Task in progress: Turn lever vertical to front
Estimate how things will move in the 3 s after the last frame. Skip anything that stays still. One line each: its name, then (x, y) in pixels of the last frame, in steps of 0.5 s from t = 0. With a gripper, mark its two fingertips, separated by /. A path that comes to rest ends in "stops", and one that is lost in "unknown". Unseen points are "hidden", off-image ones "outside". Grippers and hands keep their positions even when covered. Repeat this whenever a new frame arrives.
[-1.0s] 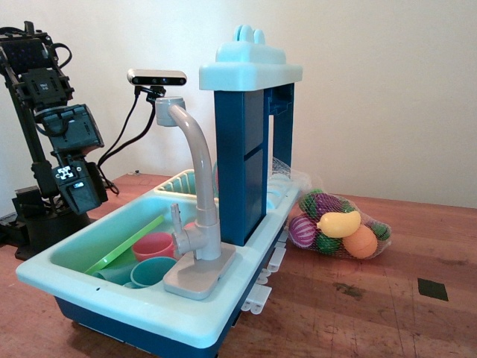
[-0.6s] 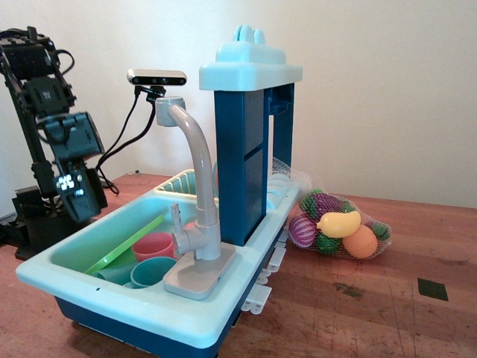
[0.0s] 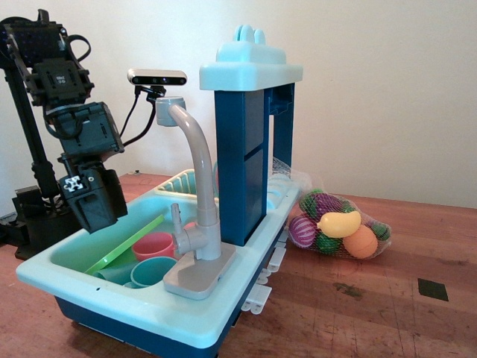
green cutting board: (125, 247) (125, 247) (125, 247) (125, 247) (121, 244) (111, 239) (105, 236)
black robot gripper: (104, 227)/(119, 217) (169, 214)/(181, 203) (168, 224)/(179, 214) (152, 236)/(164, 225) (137, 239)/(148, 228) (97, 226)/(106, 216) (51, 207)/(63, 199)

